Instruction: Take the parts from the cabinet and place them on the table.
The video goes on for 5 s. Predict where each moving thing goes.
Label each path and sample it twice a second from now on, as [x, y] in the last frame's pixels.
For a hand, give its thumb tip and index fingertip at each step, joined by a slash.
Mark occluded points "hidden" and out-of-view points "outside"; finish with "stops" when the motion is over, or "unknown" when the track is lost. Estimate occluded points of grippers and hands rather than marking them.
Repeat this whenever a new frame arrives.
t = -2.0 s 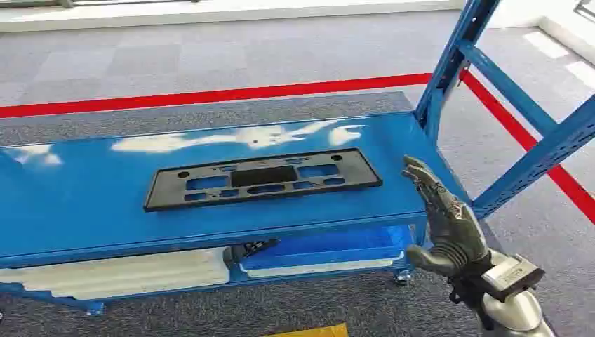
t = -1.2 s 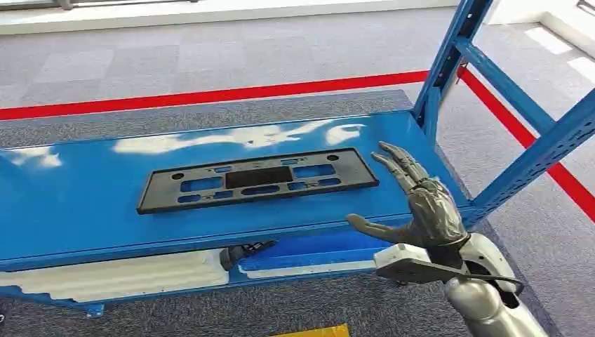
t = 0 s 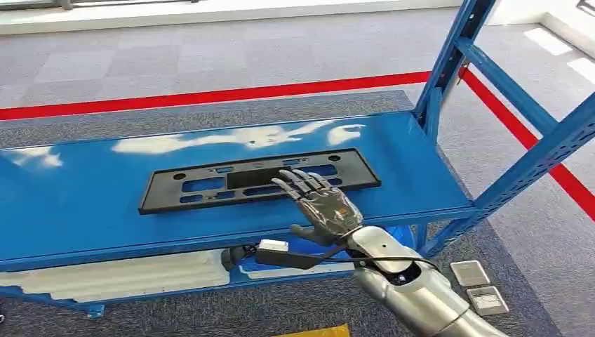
black license plate holder: [260, 180] [260, 180] [260, 180] [260, 180] [263, 180] [264, 175] [335, 123] [457, 94] [473, 153] [469, 175] [466, 198]
right robot hand: [291, 228]/[272, 180] [301, 221]/[285, 175] [311, 214]/[298, 170] [320, 208]/[308, 165] [329, 200]/[317, 168] [335, 193]/[328, 178] [359, 179]/[362, 166] [391, 169]/[405, 152] [388, 191]/[399, 167] [388, 202]/[397, 177] [388, 214]/[396, 187]

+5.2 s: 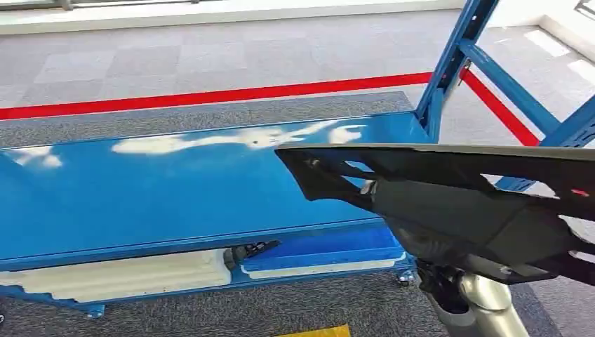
black license plate holder: [465, 207] [465, 210] [462, 210] [458, 206] [456, 209] [449, 224] [443, 234] [440, 240] [447, 229] [446, 209] [424, 198]
right robot hand: [388, 219]/[395, 191] [389, 221]/[397, 193] [385, 221]/[392, 193] [381, 220]/[387, 193] [380, 220]/[385, 193] [379, 220]/[379, 193] [377, 222]/[371, 195] [376, 222]/[365, 195] [381, 218]/[372, 190] [373, 217]/[367, 189] [333, 225]/[327, 194]

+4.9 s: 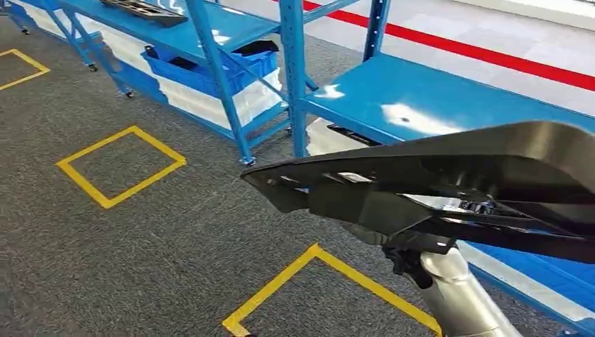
black license plate holder: [428, 191] [411, 229] [394, 267] [346, 264] [271, 250] [264, 247] [256, 244] [238, 233] [241, 233] [253, 236] [262, 236]
right robot hand: [342, 222]/[337, 191] [297, 240]/[289, 209] [253, 259]/[241, 227] [236, 264]/[224, 233] [229, 273]/[215, 242] [232, 277]/[218, 247] [230, 277]/[216, 246] [218, 278]/[205, 244] [216, 281]/[205, 246] [220, 284]/[208, 248] [223, 284]/[213, 249]

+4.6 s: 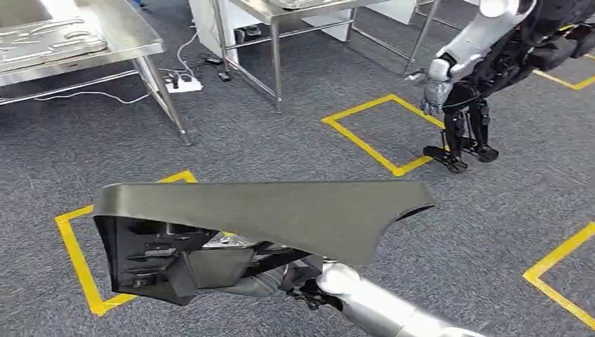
black license plate holder: [256, 237] [264, 235] [273, 233] [274, 228] [274, 225] [276, 226] [277, 226] [276, 223] [275, 221] [274, 220] [282, 226]
right robot hand: [221, 284]/[209, 249] [223, 284]/[213, 249] [225, 285]/[218, 249] [226, 284]/[218, 248] [226, 283]/[218, 247] [227, 283]/[220, 247] [229, 284]/[221, 248] [229, 283]/[221, 247] [227, 282]/[220, 246] [226, 282]/[219, 246] [230, 285]/[223, 249]

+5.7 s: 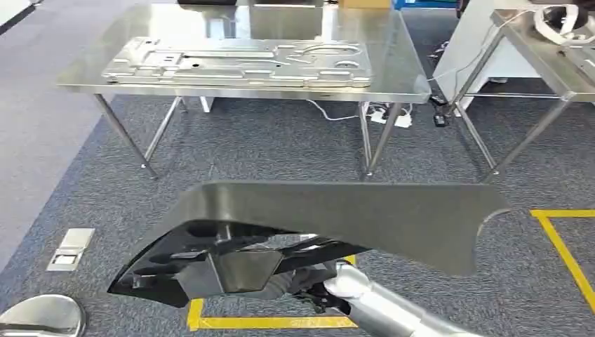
black license plate holder: [297, 237] [299, 229] [295, 229] [297, 232] [293, 229] [296, 223] [307, 205] [311, 208] [311, 209] [311, 209] [313, 205]

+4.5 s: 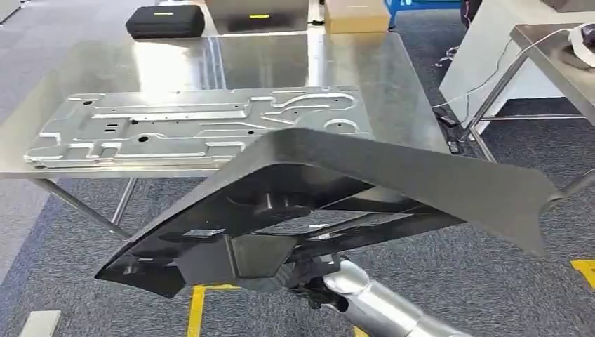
black license plate holder: [311, 209] [313, 205] [313, 203] [312, 206] [306, 206] [289, 200] [272, 193] [262, 193] [311, 170] [312, 149] [260, 141]
right robot hand: [236, 281]/[231, 245] [237, 279]/[231, 243] [235, 276]/[230, 240] [234, 274]/[229, 238] [232, 273]/[227, 238] [226, 273]/[221, 236] [220, 272]/[216, 235] [216, 273]/[212, 236] [229, 251]/[226, 216] [241, 215]/[239, 184] [246, 179]/[245, 151]

